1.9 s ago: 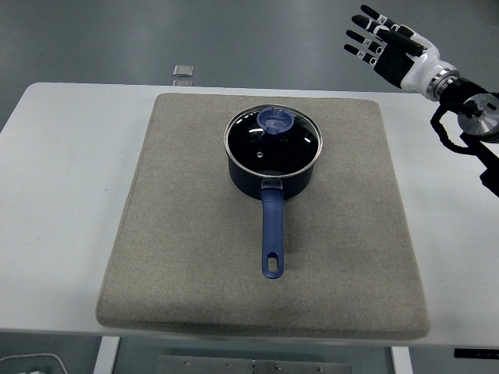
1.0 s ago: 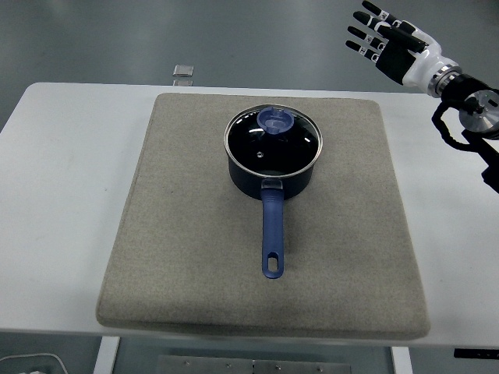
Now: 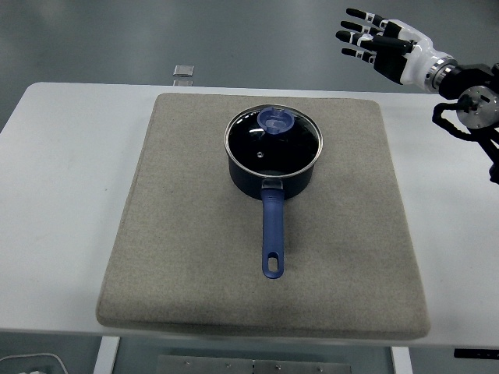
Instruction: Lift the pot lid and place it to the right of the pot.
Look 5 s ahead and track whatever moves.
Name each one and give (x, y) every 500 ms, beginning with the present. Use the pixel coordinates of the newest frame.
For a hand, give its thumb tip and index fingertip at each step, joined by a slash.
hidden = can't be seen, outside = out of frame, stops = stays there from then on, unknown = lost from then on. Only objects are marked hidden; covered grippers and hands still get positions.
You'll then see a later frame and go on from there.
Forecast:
white and black robot hand: (337, 34)/(348, 11) (308, 37)/(317, 1) (287, 77)/(281, 36) (278, 110)/(258, 66) (284, 127)/(254, 86) (284, 136)/(250, 99) (279, 137)/(248, 111) (277, 136)/(249, 115) (280, 138)/(251, 113) (284, 142)/(252, 112) (281, 139)/(254, 116)

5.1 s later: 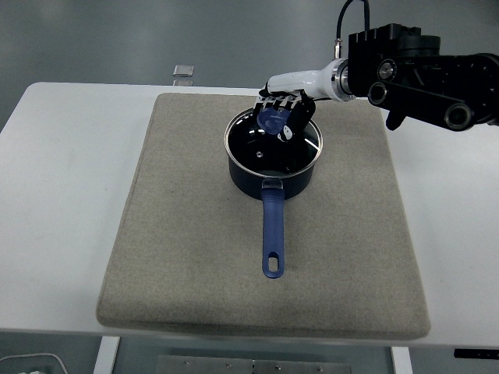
glass pot lid with blue knob: (274, 141) (274, 138) (274, 125) (293, 113) (330, 103) (355, 111) (365, 128) (358, 138) (356, 145) stops
white and black robot hand: (280, 138)/(254, 116) (280, 133)/(257, 115) (285, 118)/(263, 101) (305, 106)/(283, 89) (340, 96)/(321, 80) (362, 105)/(346, 89) (371, 122)/(357, 106) (362, 134)/(350, 117) (349, 127)/(337, 95) (323, 96)/(318, 59) (346, 63)/(351, 36)

